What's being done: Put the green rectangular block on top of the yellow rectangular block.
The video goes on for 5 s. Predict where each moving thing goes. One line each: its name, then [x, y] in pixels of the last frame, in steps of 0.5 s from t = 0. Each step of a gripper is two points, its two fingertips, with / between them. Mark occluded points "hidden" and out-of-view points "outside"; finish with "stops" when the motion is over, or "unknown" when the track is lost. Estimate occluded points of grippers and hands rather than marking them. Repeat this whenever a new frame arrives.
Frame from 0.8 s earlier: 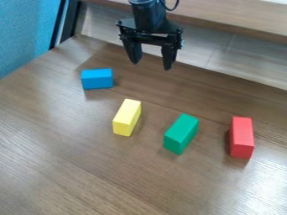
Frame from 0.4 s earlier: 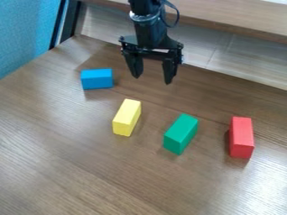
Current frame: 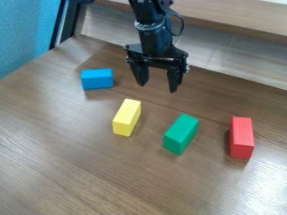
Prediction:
green rectangular block: [181, 134] [181, 134] [181, 134] [181, 134] [181, 134] [174, 130] [161, 118] [148, 105] [137, 99] [130, 98] [127, 101]
black robot gripper: [142, 86]/[173, 92] [155, 104]/[184, 113] [159, 120]/[187, 129] [162, 135]/[190, 145] [165, 139]/[189, 149] [159, 135]/[181, 144] [147, 123]/[169, 131] [135, 111]/[157, 118] [123, 106]/[146, 111] [117, 106]/[140, 109] [113, 109]/[136, 112]

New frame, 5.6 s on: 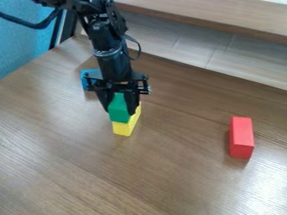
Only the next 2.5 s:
black robot gripper: [109, 112]/[131, 115] [110, 112]/[132, 115] [107, 113]/[135, 117] [103, 108]/[136, 112] [96, 96]/[130, 99] [91, 85]/[127, 88]

